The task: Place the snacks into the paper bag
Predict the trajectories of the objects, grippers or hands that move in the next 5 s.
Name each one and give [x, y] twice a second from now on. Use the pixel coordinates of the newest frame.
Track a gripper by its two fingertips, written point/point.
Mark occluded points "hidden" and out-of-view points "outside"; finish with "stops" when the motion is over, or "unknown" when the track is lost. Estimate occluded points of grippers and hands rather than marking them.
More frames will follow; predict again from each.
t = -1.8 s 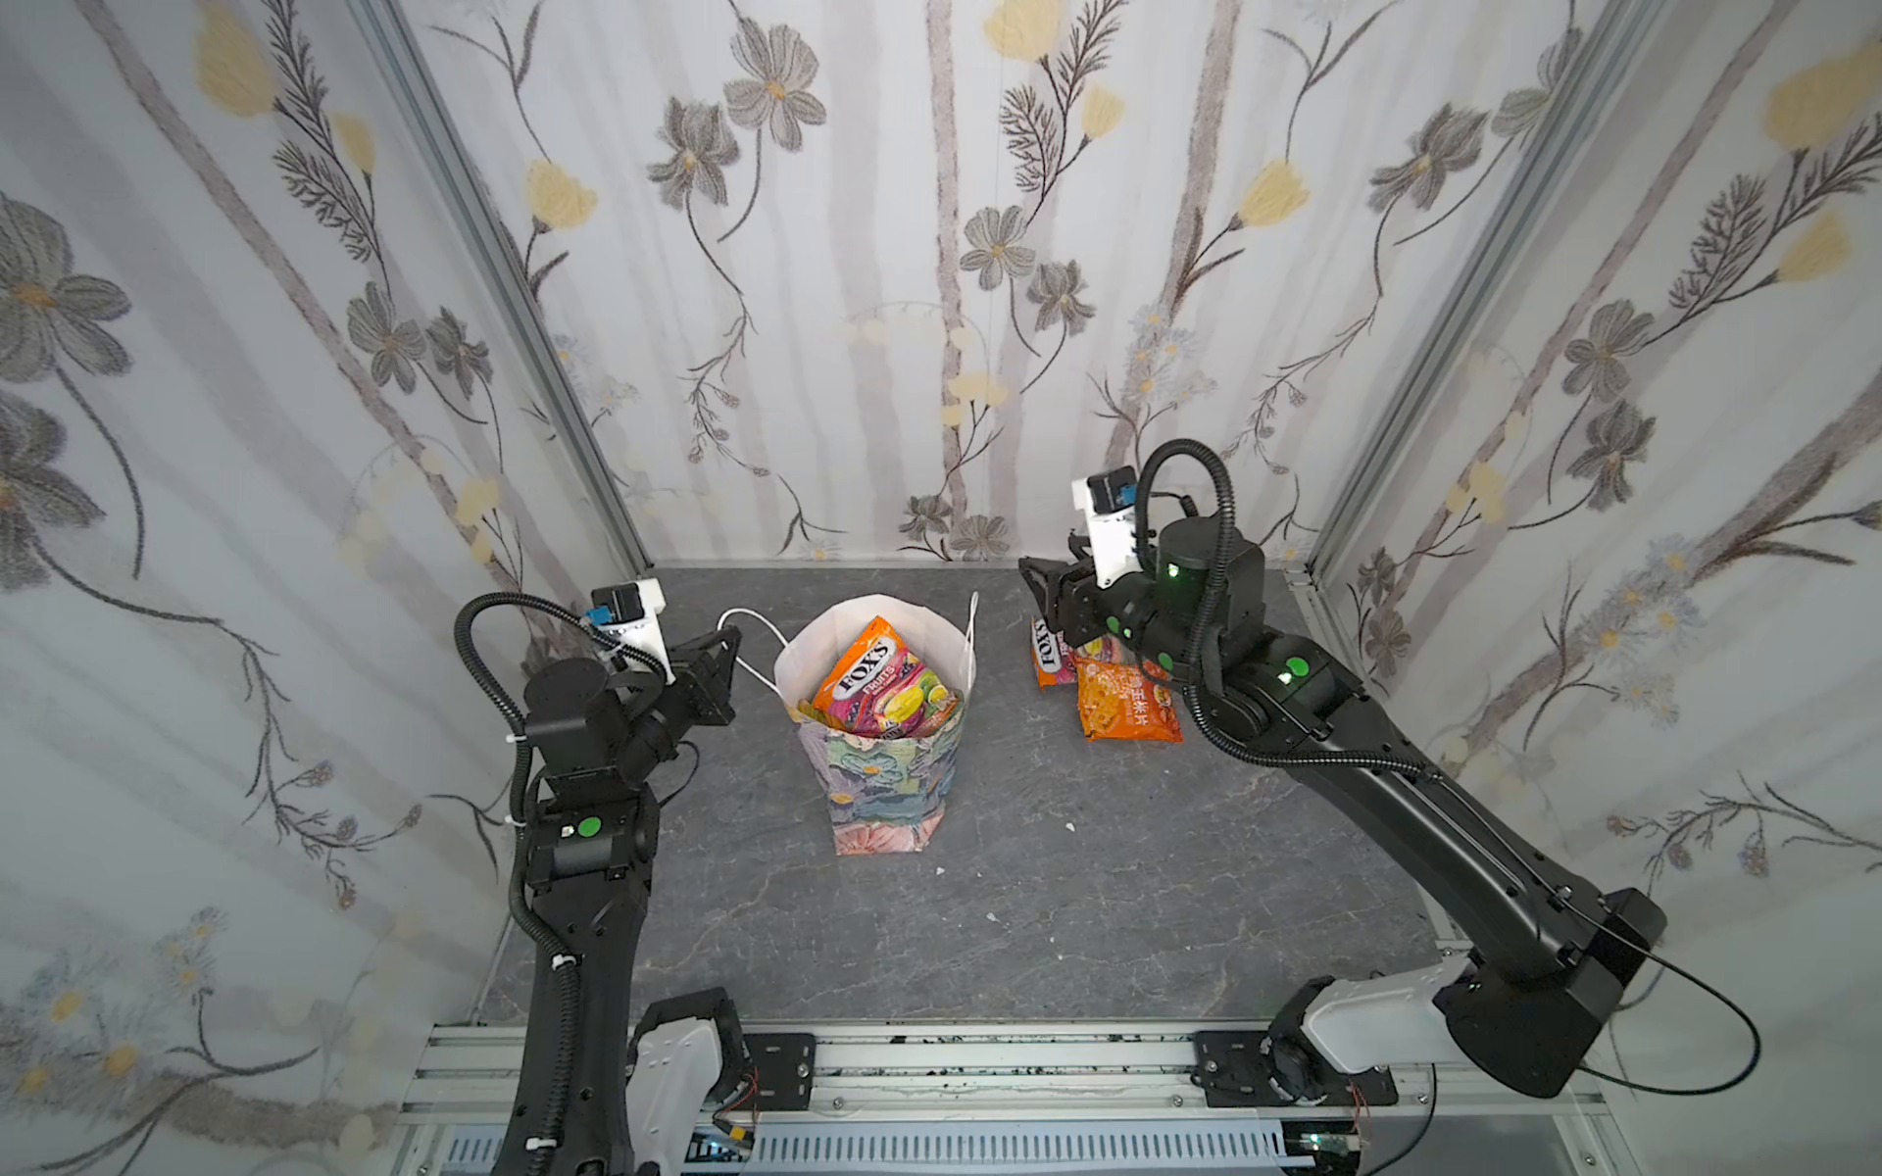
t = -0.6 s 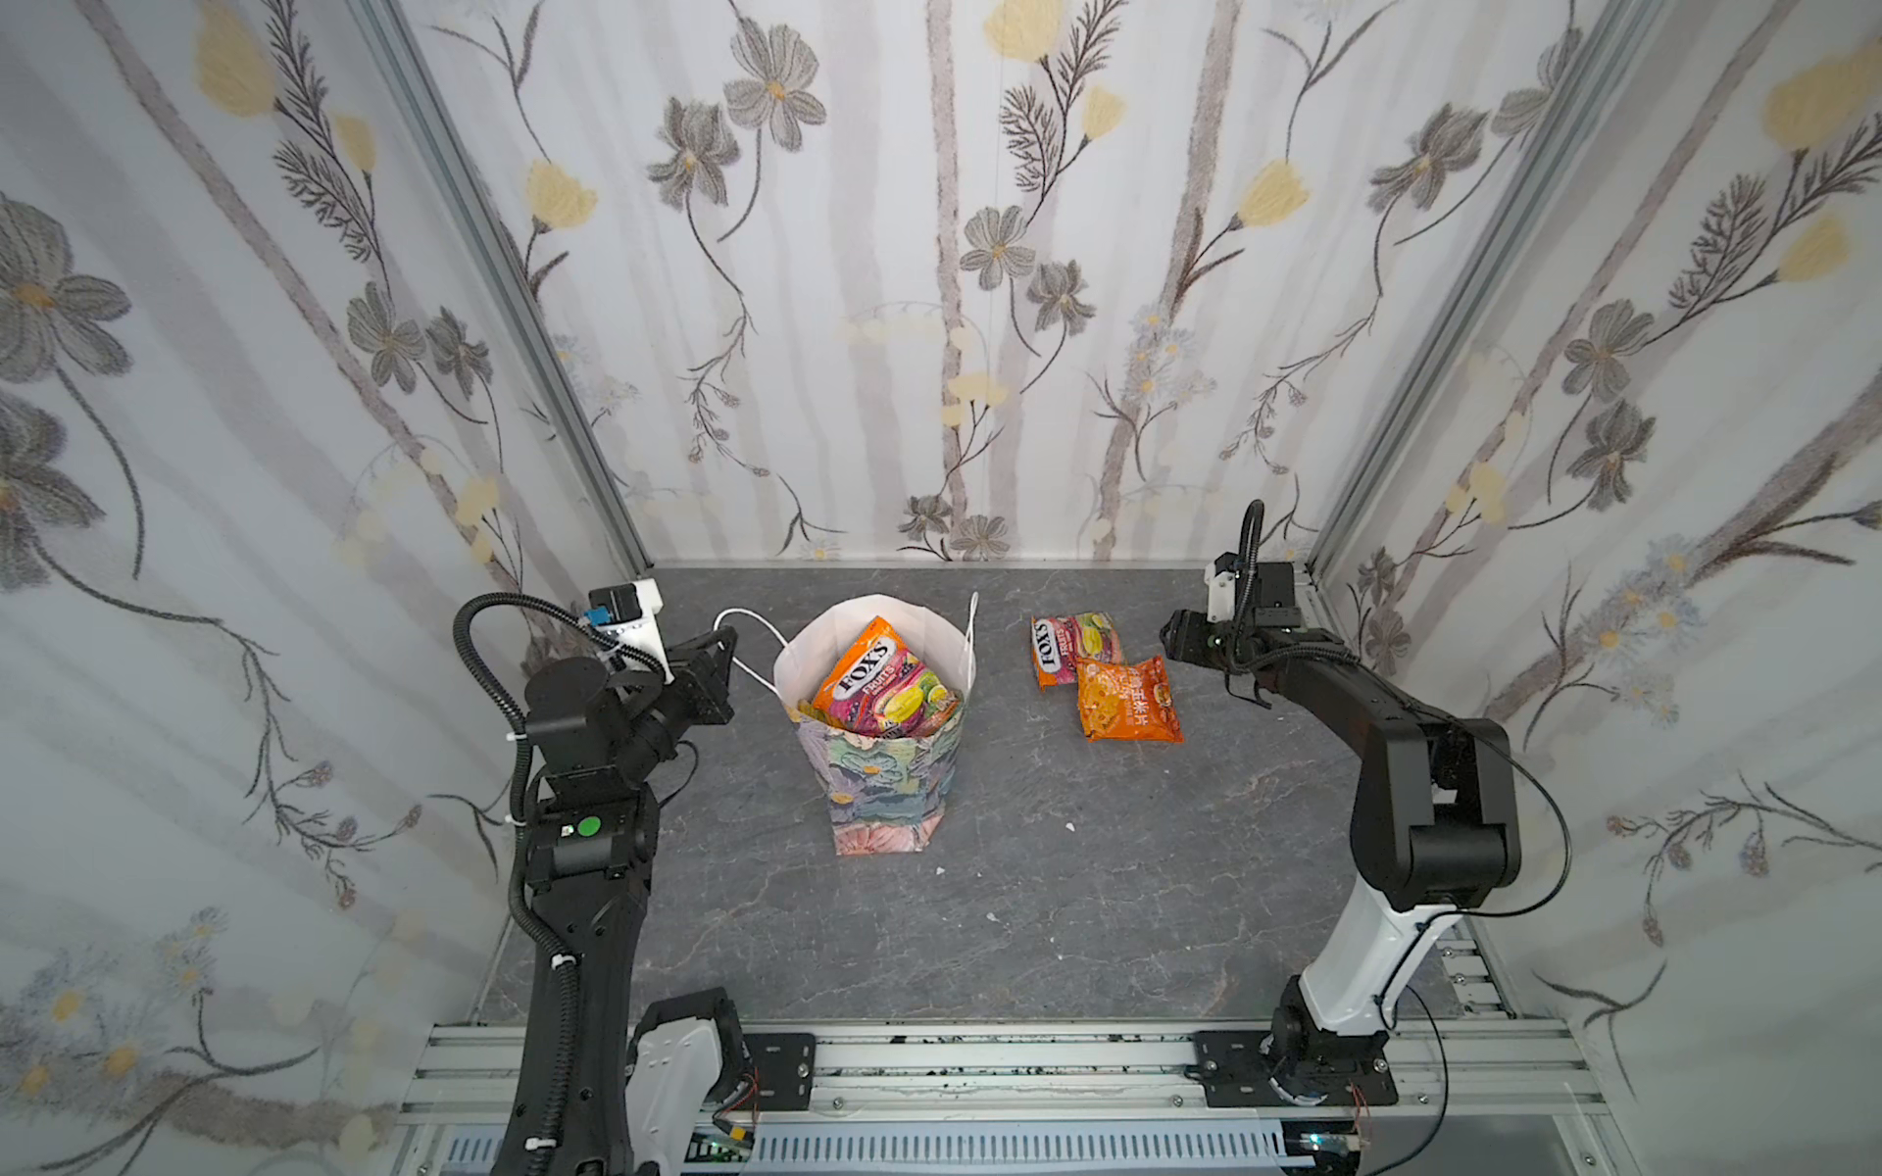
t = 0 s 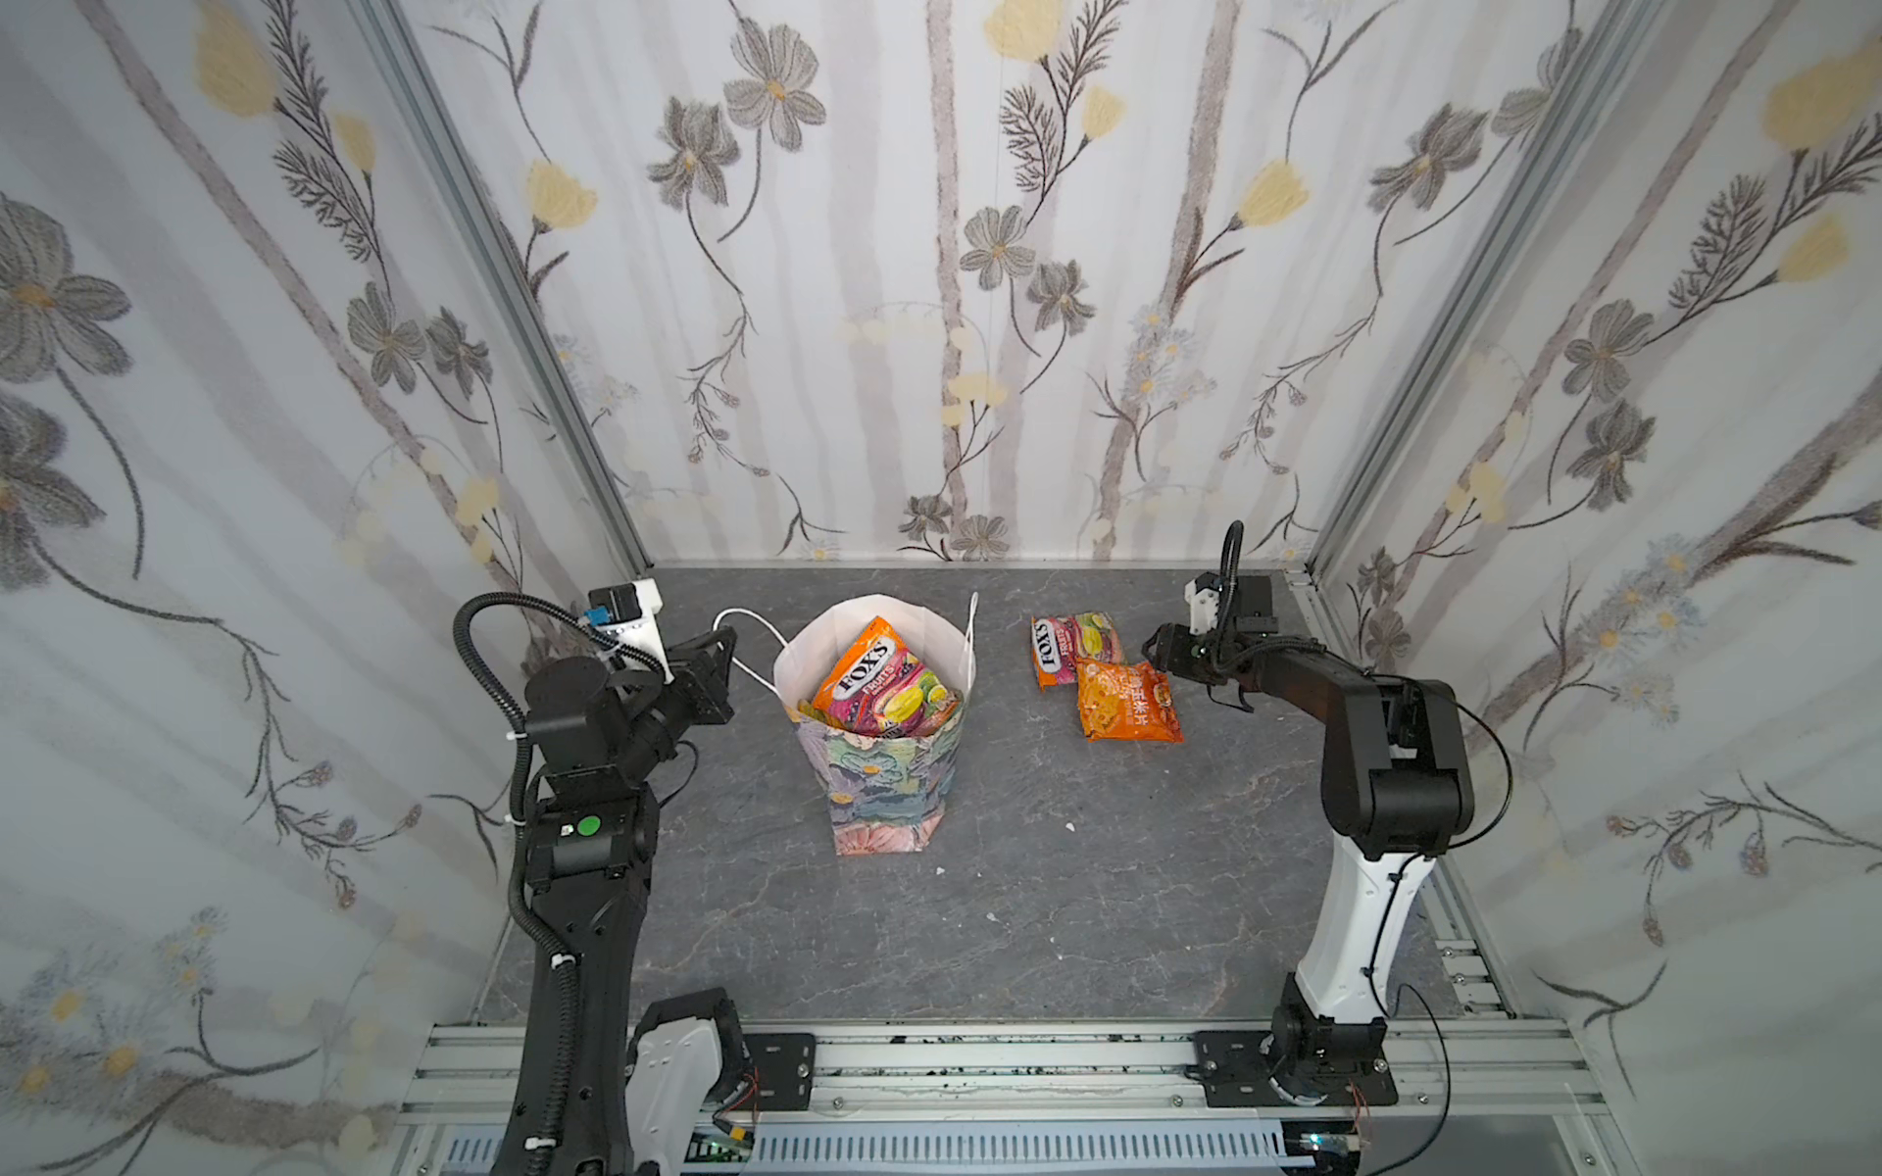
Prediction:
orange snack packet: [1126, 700] [1126, 700] [1126, 703] [1132, 690] [1123, 650] [1091, 582] [1056, 532] [894, 570] [877, 637] [866, 681] [863, 693]
robot's right gripper: [1145, 649]/[1173, 657] [1141, 657]/[1165, 665] [1147, 662]/[1152, 663] [1154, 635]/[1155, 635] [1141, 587]/[1142, 588] [1122, 507]/[1123, 507] [1082, 447]/[1082, 447] [911, 478]/[911, 477] [855, 554]/[856, 553] [865, 583]/[865, 582] [841, 621]/[842, 620]

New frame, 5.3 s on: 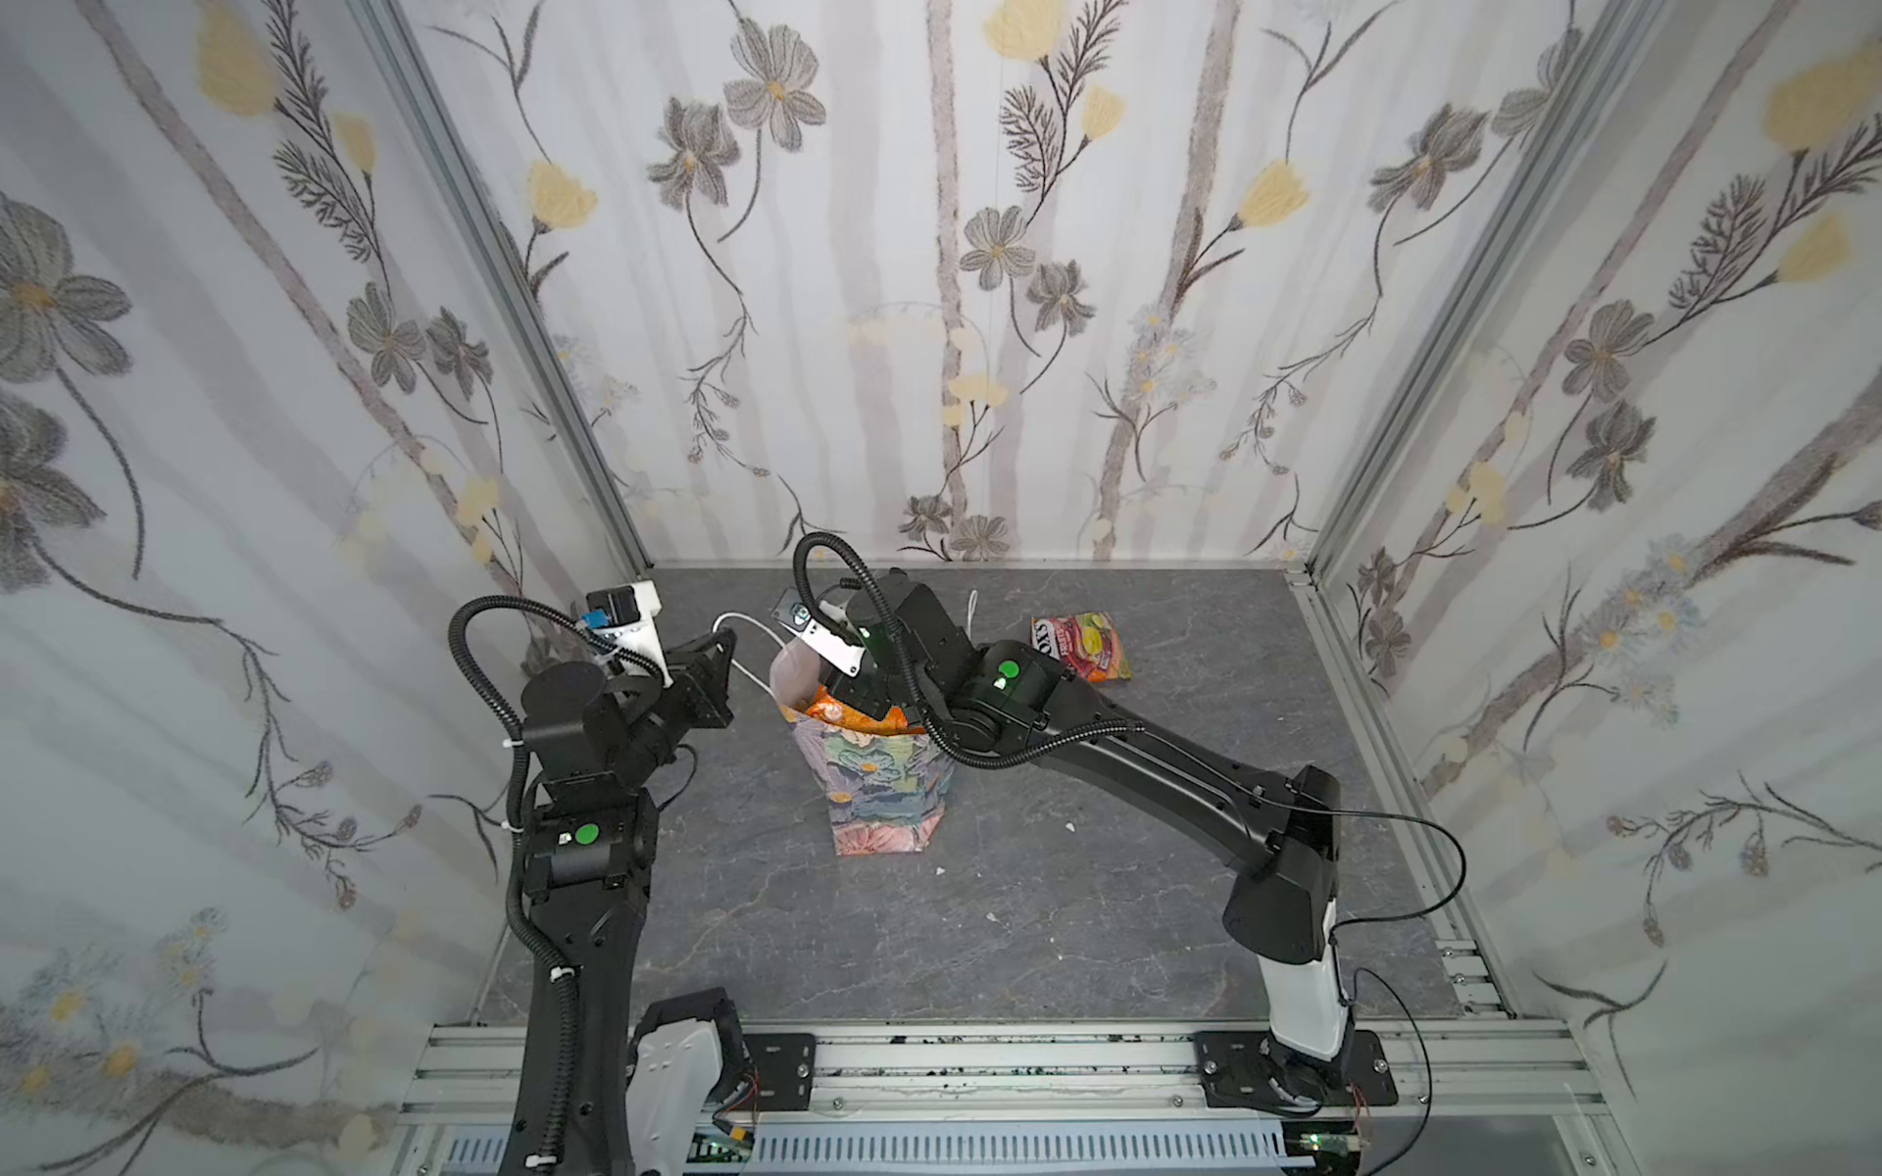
robot's right gripper: [825, 655]/[847, 618] [831, 604]/[859, 569] [833, 654]/[854, 626] [863, 682]/[871, 672] [861, 687]/[871, 674] [897, 584]/[923, 561] [1110, 557]/[1149, 554] [1122, 604]/[1160, 605] [1113, 640]/[1154, 638] [1108, 659]/[1145, 655] [1105, 664]/[1130, 661]

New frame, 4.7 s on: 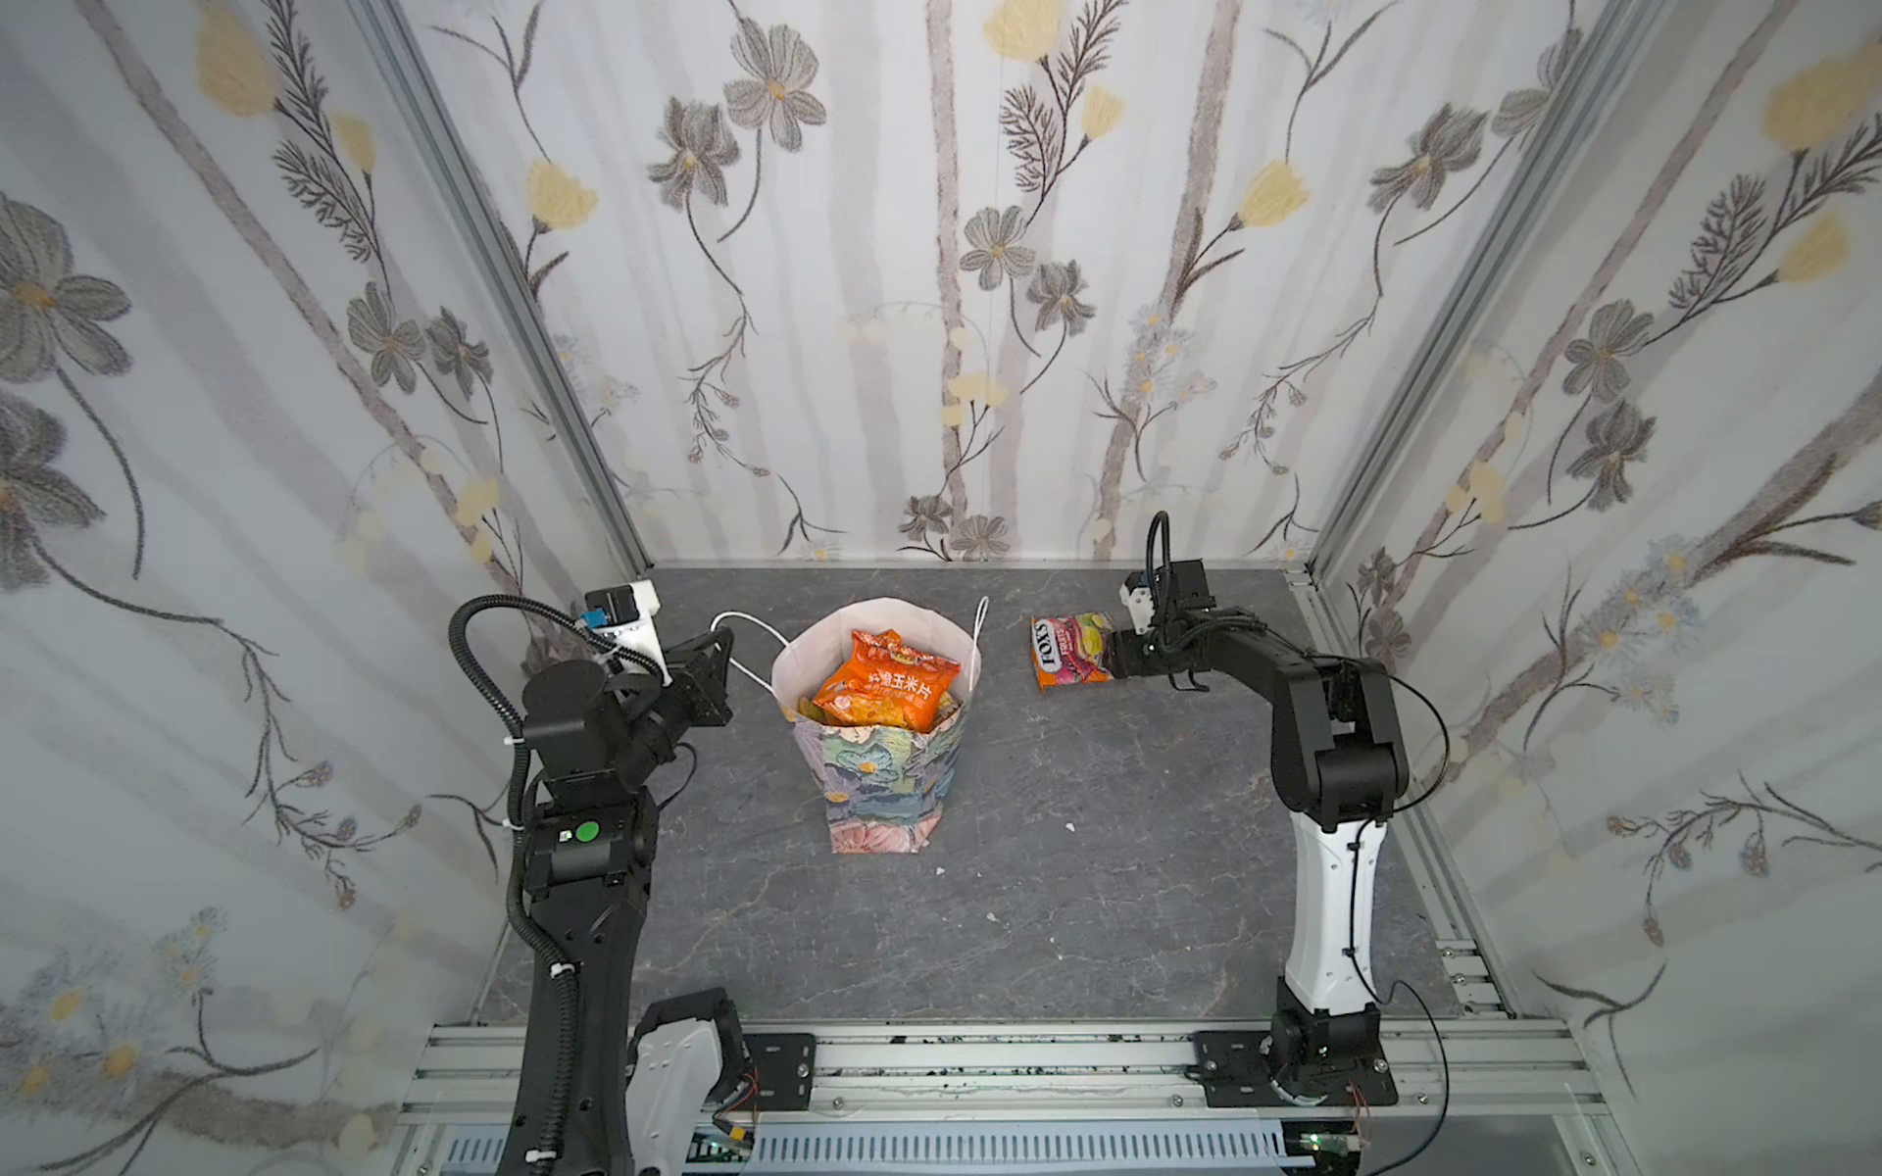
Fox's fruit candy packet: [1076, 650] [1078, 647] [1079, 644] [1079, 626] [1076, 598] [1059, 547] [1041, 500] [1001, 500] [916, 556] [883, 601] [858, 640]
robot's right gripper: [1106, 661]/[1140, 657] [1109, 663]/[1120, 662] [1118, 652]/[1119, 652] [1107, 616]/[1108, 616] [1094, 586]/[1095, 586] [1076, 516]/[1077, 516] [1053, 479]/[1054, 479] [1021, 470]/[1022, 470] [916, 526]/[917, 525] [882, 576]/[883, 576] [841, 618]/[841, 617]

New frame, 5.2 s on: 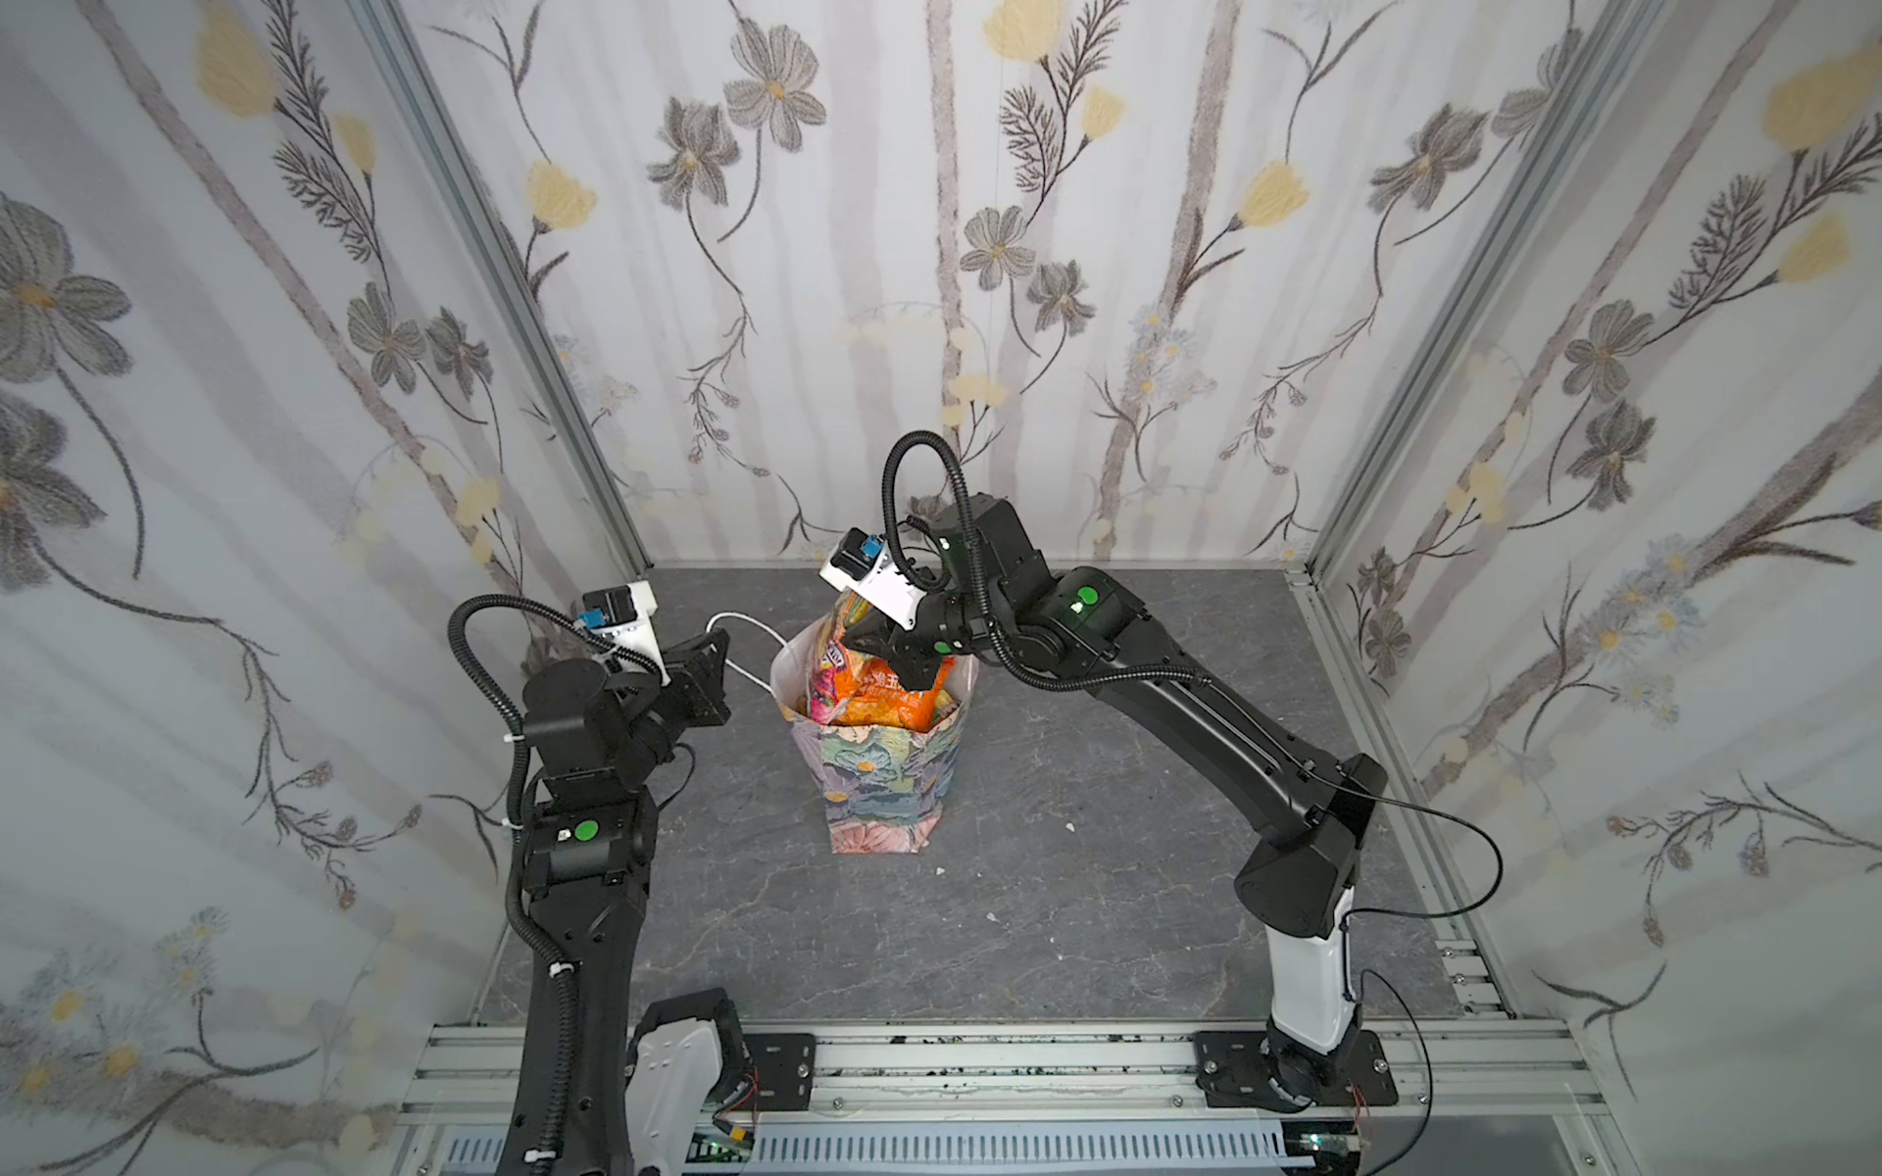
floral paper bag: [876, 726] [876, 726] [876, 726] [876, 726] [876, 726] [876, 726] [892, 721] [972, 698] [1013, 685] stops
orange snack packet: [888, 691] [888, 691] [888, 694] [888, 696] [891, 691] [895, 688] [913, 683] [991, 659] [1029, 648] [1035, 652] [1044, 656]
Fox's fruit candy packet: [847, 656] [849, 672] [850, 685] [848, 690] [847, 682] [848, 676] [866, 671] [948, 646] [988, 631] stops
robot's left gripper: [721, 634]/[721, 634] [721, 634]/[721, 634] [721, 634]/[721, 634] [721, 633]/[721, 633] [721, 633]/[721, 633] [724, 633]/[724, 633] [729, 630]/[729, 630] [847, 581]/[847, 581] [870, 586]/[876, 586] [720, 570]/[803, 550] [630, 769]/[701, 729]
robot's right gripper: [846, 641]/[847, 640] [875, 631]/[901, 594] [849, 647]/[856, 636] [860, 673]/[861, 670] [852, 636]/[877, 605] [967, 662]/[1009, 636] [975, 594]/[976, 594] [1048, 542]/[1049, 542] [1078, 592]/[1092, 587] [1205, 557]/[1277, 556] [1258, 733]/[1333, 760]

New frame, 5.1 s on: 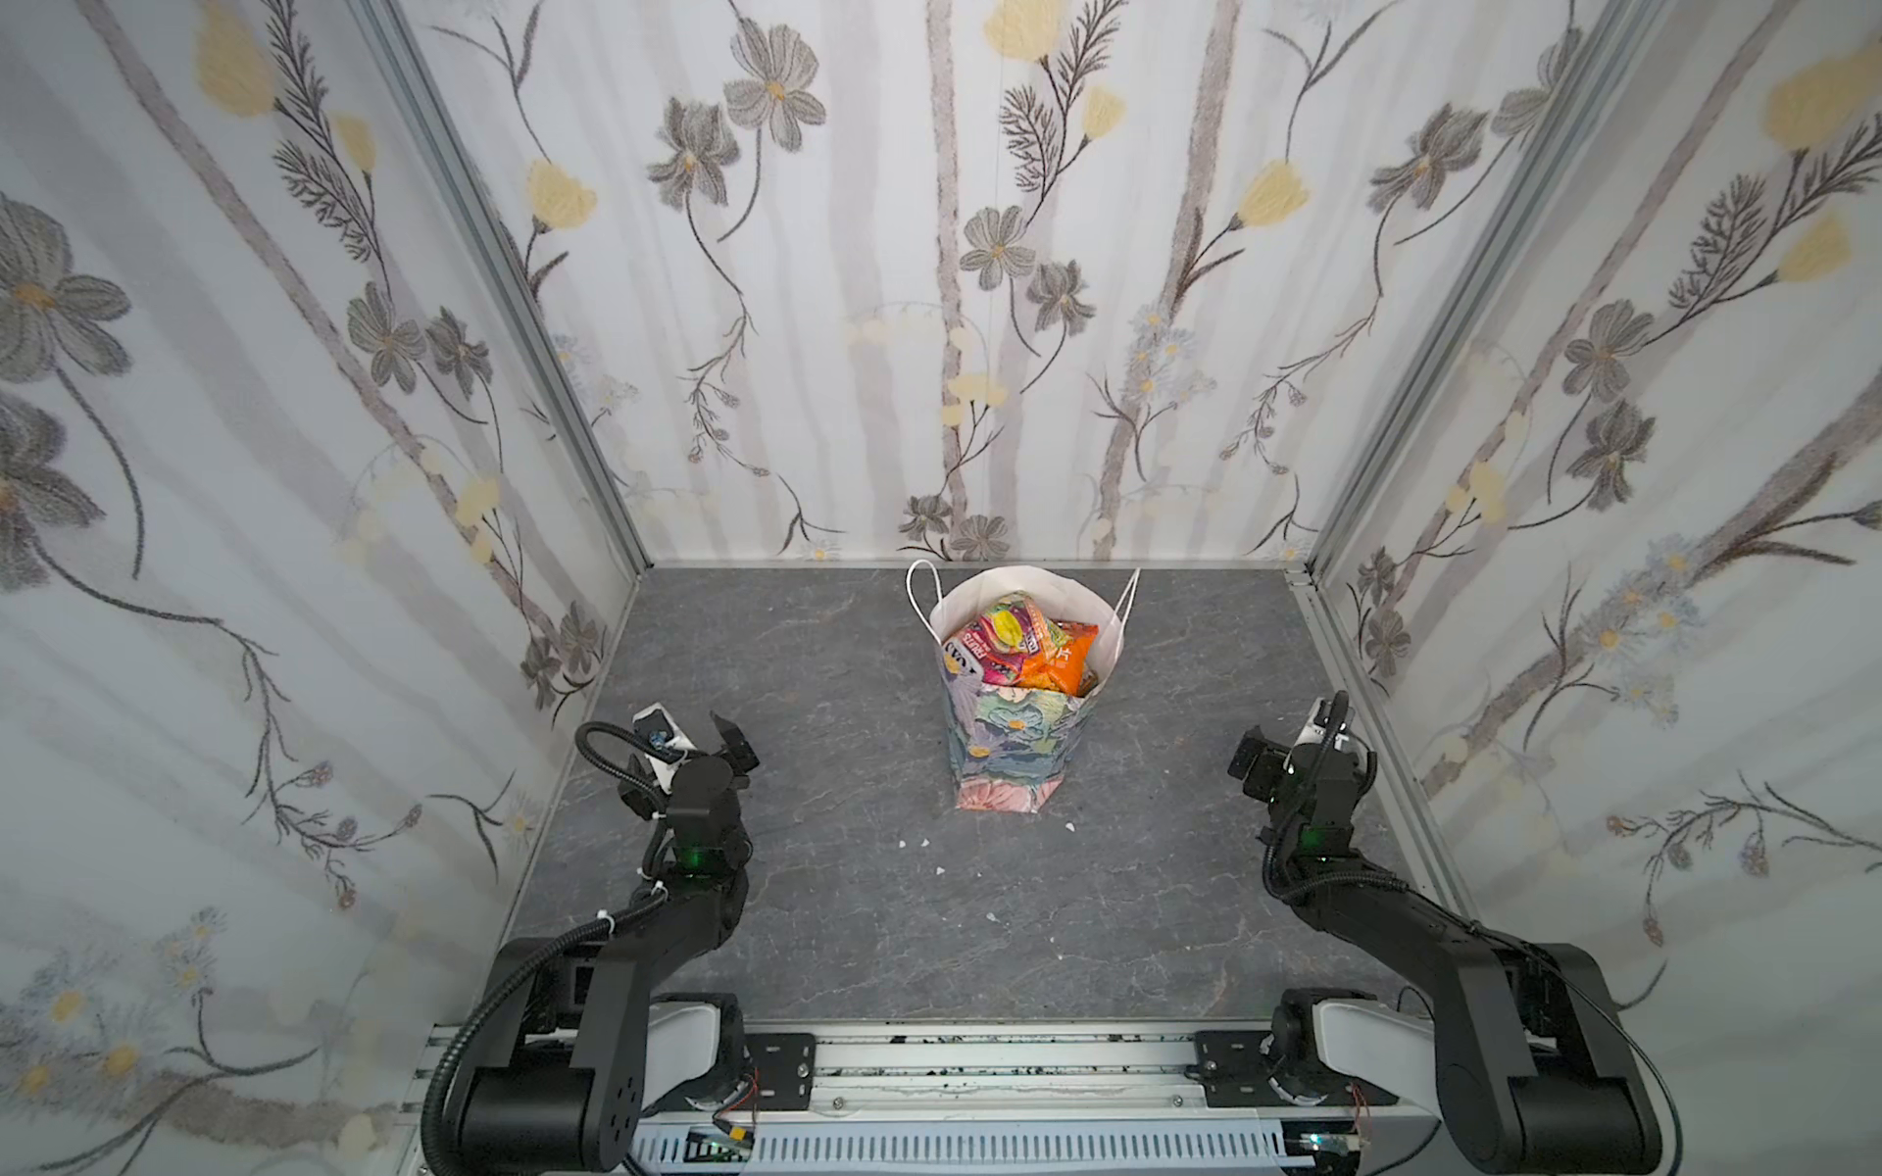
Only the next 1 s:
robot's left gripper: [634, 759]/[704, 720] [664, 732]/[736, 707] [703, 715]/[773, 702]
robot's right gripper: [1255, 732]/[1329, 758] [1225, 712]/[1298, 725] [1213, 712]/[1286, 719]

